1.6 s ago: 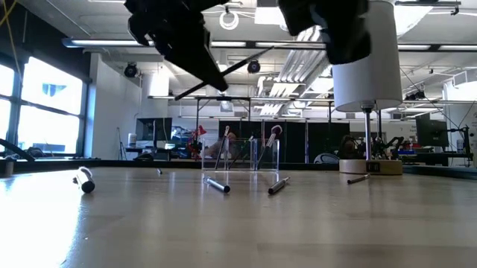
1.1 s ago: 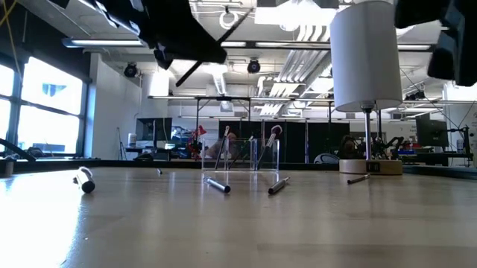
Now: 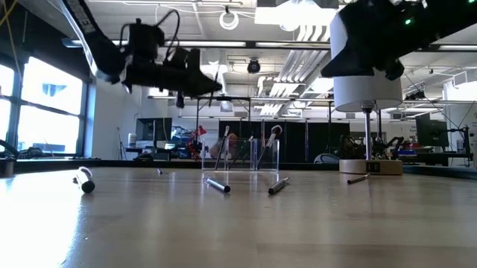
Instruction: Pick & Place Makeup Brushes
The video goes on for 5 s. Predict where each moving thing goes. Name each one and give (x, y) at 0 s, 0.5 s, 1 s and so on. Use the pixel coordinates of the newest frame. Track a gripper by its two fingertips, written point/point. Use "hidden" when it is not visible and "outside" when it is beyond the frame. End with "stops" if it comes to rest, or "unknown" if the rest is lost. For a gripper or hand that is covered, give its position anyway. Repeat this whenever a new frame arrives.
slim black makeup brush: (215, 85) (217, 107) (218, 123) (218, 129) (219, 146) stops
robot's left gripper: (222, 87)/(223, 87) (228, 116)/(229, 115) (225, 124)/(227, 123) (226, 130)/(226, 130) (223, 136)/(227, 133) (241, 87)/(244, 81) (258, 25)/(258, 24) (212, 51)/(212, 51) (151, 91)/(150, 91) (124, 68)/(124, 68) (107, 60)/(107, 60)
robot's right gripper: (321, 74)/(321, 74) (311, 90)/(311, 90) (309, 92)/(309, 92) (308, 92)/(308, 92) (308, 92)/(309, 92) (306, 93)/(306, 93) (310, 93)/(310, 94) (310, 92)/(310, 92) (295, 77)/(295, 77) (350, 108)/(351, 108) (372, 156)/(385, 155)

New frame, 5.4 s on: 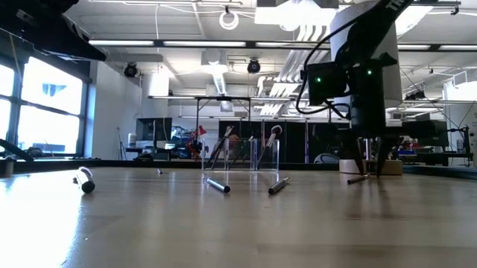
slim black makeup brush with silver ferrule: (359, 179) (352, 173) (298, 131) (251, 94) (244, 114) (242, 137) (242, 145) stops
robot's left gripper: (105, 56)/(105, 56) (106, 57)/(106, 57) (107, 57)/(107, 57) (112, 59)/(112, 59) (114, 59)/(114, 59) (114, 57)/(114, 57) (123, 51)/(123, 48) (156, 44)/(166, 43) (190, 56)/(204, 49) (122, 108)/(142, 108) (93, 149)/(117, 149)
robot's right gripper: (367, 176)/(379, 177) (364, 180)/(365, 180) (288, 124)/(288, 124) (253, 63)/(253, 63) (238, 95)/(238, 95) (238, 102)/(242, 103) (274, 81)/(280, 84) (334, 124)/(337, 124) (360, 131)/(360, 131) (369, 128)/(369, 129) (373, 133)/(374, 134)

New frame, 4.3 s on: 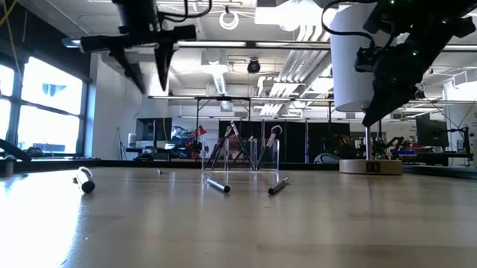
thick fluffy makeup brush: (84, 180) (84, 180) (84, 180) (84, 180) (93, 175) (135, 152) (164, 141) (191, 132) (218, 124) (217, 145) (217, 145)
robot's left gripper: (146, 93)/(164, 91) (107, 134)/(129, 134) (67, 158)/(94, 158) (64, 172)/(93, 172) (76, 183)/(92, 183) (124, 165)/(125, 165) (232, 74)/(232, 74) (230, 79)/(230, 79) (225, 106)/(226, 105) (227, 106)/(231, 104) (230, 52)/(237, 49)
robot's right gripper: (364, 124)/(365, 126) (374, 134)/(374, 135) (374, 133)/(374, 134) (372, 131)/(372, 133) (368, 129)/(368, 131) (360, 124)/(360, 126) (345, 114)/(346, 116) (324, 93)/(327, 95) (321, 83)/(325, 86) (321, 83)/(325, 85) (318, 82)/(321, 86)

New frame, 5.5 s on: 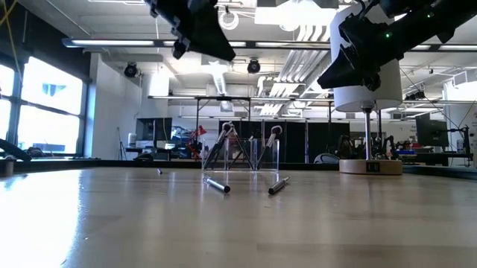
medium black makeup brush: (279, 186) (279, 186) (279, 186) (279, 186) (279, 186) (281, 186) (284, 163) (288, 123) (276, 126) (259, 140) (259, 143)
robot's left gripper: (233, 59)/(235, 58) (193, 63)/(193, 63) (127, 52)/(127, 52) (103, 48)/(103, 48) (103, 49)/(103, 49) (102, 48)/(102, 48) (102, 48)/(102, 48) (102, 47)/(102, 47) (107, 48)/(107, 48) (118, 43)/(118, 43) (130, 59)/(130, 59)
robot's right gripper: (318, 82)/(320, 86) (313, 69)/(313, 70) (272, 75)/(272, 75) (278, 127)/(285, 128) (281, 166)/(299, 167) (283, 179)/(293, 180) (283, 169)/(283, 169) (283, 96)/(283, 96) (257, 95)/(257, 95) (253, 117)/(253, 117) (262, 100)/(266, 100)

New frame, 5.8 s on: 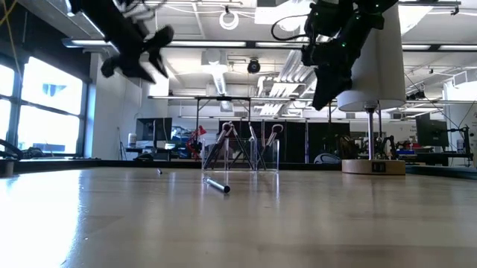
fine-tipped black makeup brush: (160, 171) (160, 171) (160, 171) (159, 171) (157, 170) (157, 165) (172, 151) (194, 158) (190, 170) stops
robot's left gripper: (159, 81)/(169, 76) (141, 152)/(159, 147) (143, 169)/(160, 167) (141, 173)/(157, 174) (150, 175)/(151, 175) (162, 162)/(162, 162) (183, 120)/(183, 120) (200, 104)/(200, 104) (188, 103)/(188, 103) (175, 148)/(175, 148) (178, 151)/(180, 150)
robot's right gripper: (314, 107)/(317, 109) (316, 107)/(319, 110) (311, 105)/(314, 108) (311, 106)/(315, 108) (311, 105)/(314, 108) (309, 105)/(312, 107) (306, 105)/(311, 108) (314, 146)/(319, 149) (314, 150)/(320, 153) (314, 150)/(319, 153) (311, 148)/(319, 152)

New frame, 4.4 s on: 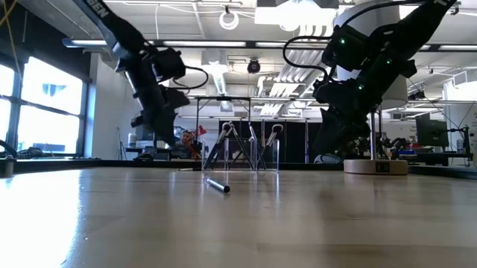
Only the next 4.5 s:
fine-tipped black makeup brush: (190, 170) (190, 170) (189, 170) (187, 169) (186, 169) (160, 170) (164, 173) (168, 174) stops
robot's left gripper: (174, 144)/(174, 144) (177, 150)/(178, 149) (174, 170)/(176, 172) (181, 172)/(182, 174) (154, 184)/(154, 184) (121, 167)/(121, 167) (133, 152)/(133, 152) (134, 153)/(138, 151) (138, 157)/(142, 158) (128, 181)/(131, 185)
robot's right gripper: (314, 150)/(319, 153) (312, 148)/(319, 152) (304, 141)/(313, 147) (303, 140)/(312, 146) (303, 140)/(310, 146) (304, 140)/(308, 144) (284, 117)/(284, 117) (284, 116)/(285, 116) (285, 118)/(286, 118) (286, 119)/(287, 120)

